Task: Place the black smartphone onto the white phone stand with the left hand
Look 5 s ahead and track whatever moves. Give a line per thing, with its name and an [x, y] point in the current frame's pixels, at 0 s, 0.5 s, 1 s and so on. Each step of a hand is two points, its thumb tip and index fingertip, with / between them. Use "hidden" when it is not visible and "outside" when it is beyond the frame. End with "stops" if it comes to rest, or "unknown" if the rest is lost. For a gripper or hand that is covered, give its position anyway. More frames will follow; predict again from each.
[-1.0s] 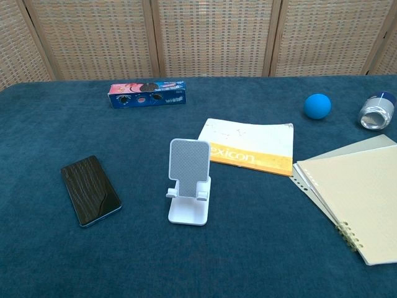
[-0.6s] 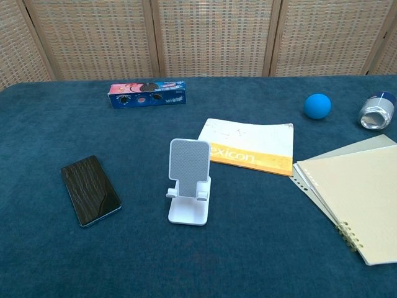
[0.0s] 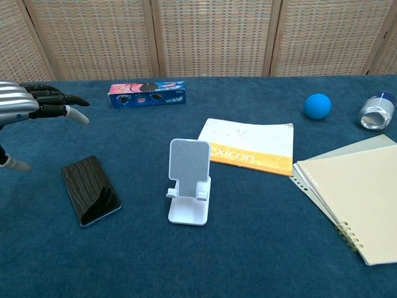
black smartphone: [90, 189] [90, 189] [90, 189] [88, 190] [85, 188] [92, 133] [142, 82] [182, 107] [195, 126] [192, 135] [189, 142]
left robot hand: [30, 168]/[87, 122] [56, 191]/[109, 165] [60, 204]/[115, 181] [66, 210]/[116, 190] [69, 211]/[115, 190] [76, 161]/[121, 139] [120, 107]/[175, 106] [159, 140]/[216, 143] [171, 160]/[227, 166] [169, 169]/[224, 177] [165, 175]/[220, 183]

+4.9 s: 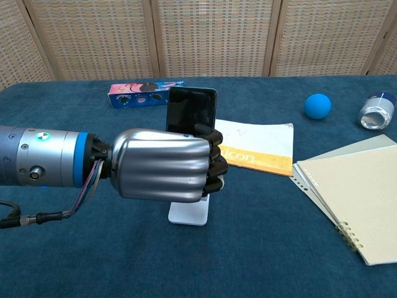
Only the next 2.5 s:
left robot hand: [166, 176]/[220, 184] [163, 174]/[218, 182] [163, 178]/[217, 186] [155, 177]/[253, 183] [69, 130]/[117, 106] [0, 93]/[7, 44]

